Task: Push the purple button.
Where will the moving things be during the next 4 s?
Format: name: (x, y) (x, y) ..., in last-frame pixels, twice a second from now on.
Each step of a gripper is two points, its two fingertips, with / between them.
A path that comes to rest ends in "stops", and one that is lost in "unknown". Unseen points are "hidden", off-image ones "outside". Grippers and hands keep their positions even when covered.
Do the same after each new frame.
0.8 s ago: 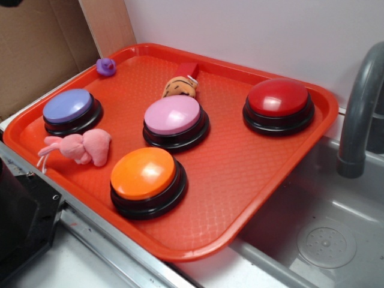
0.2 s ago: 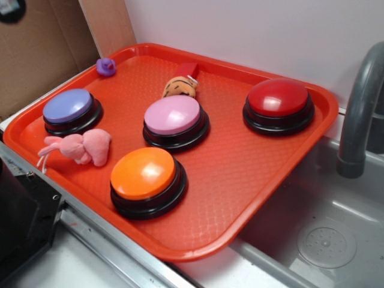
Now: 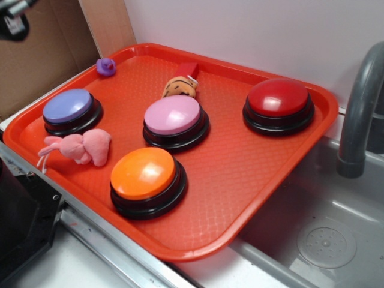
purple button with black base: (73, 113) (73, 113) (73, 113) (72, 115) (67, 122) (62, 129) stops
robot's right gripper: outside/(21, 43) (20, 72)/(54, 81) (43, 83)/(75, 92) (63, 93)/(93, 104) (70, 101)/(100, 111) (45, 83)/(79, 92) (35, 85)/(70, 94) (29, 84)/(65, 93) (27, 74)/(64, 83)

